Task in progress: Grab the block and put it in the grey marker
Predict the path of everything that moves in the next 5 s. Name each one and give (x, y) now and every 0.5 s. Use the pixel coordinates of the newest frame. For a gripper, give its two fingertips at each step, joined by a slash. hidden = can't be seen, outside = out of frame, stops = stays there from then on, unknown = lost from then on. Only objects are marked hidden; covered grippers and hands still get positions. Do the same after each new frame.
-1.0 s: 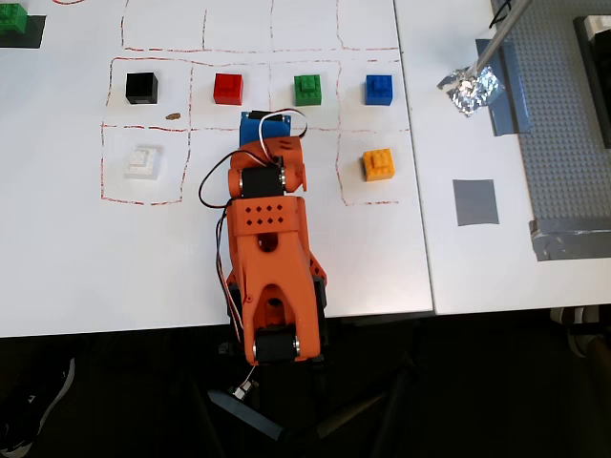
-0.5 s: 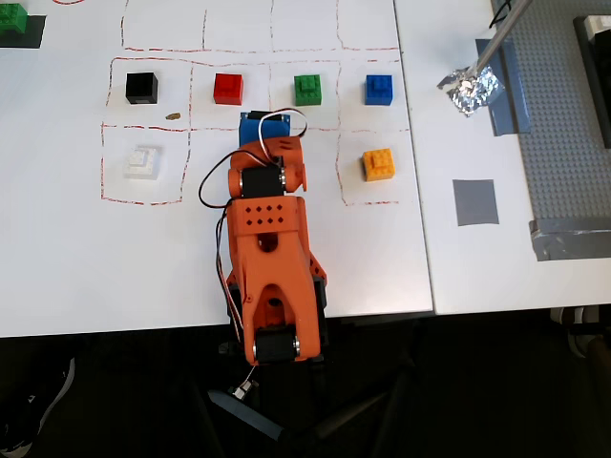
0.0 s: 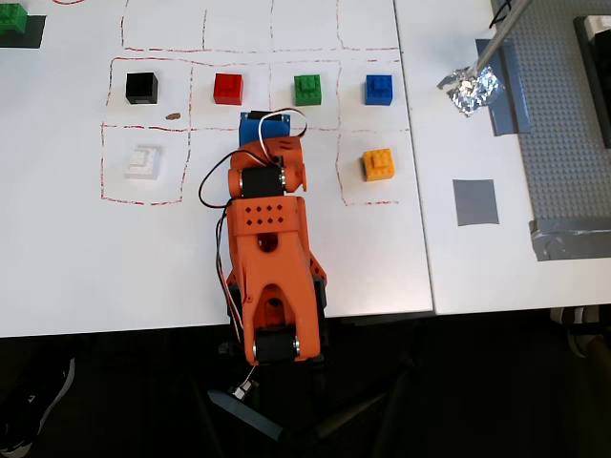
gripper: (267, 127)/(267, 127) (267, 127)/(267, 127) (272, 129)/(272, 129) (314, 124)/(314, 124) (335, 145)/(372, 125) (353, 148)/(406, 134) (363, 156)/(413, 147) (359, 168)/(407, 161) (359, 168)/(382, 165) (382, 173)/(399, 158) (452, 174)/(459, 151)

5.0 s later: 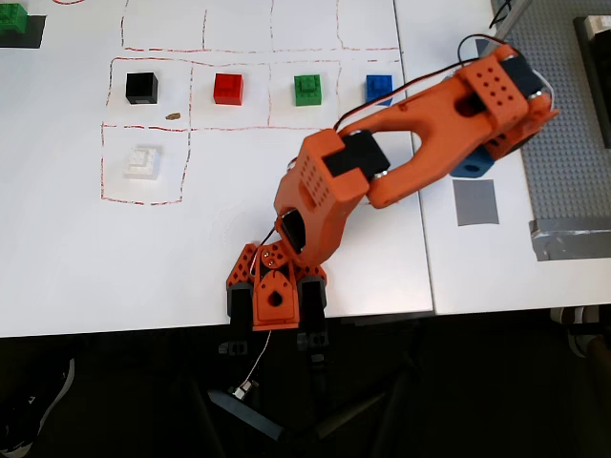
gripper: (452, 174)/(459, 151) (478, 205)/(479, 181) (476, 213)/(474, 188) (489, 230)/(483, 195) (452, 225)/(446, 167) (399, 179)/(399, 175) (321, 134)/(321, 134) (288, 112)/(288, 112) (265, 119)/(265, 119) stops

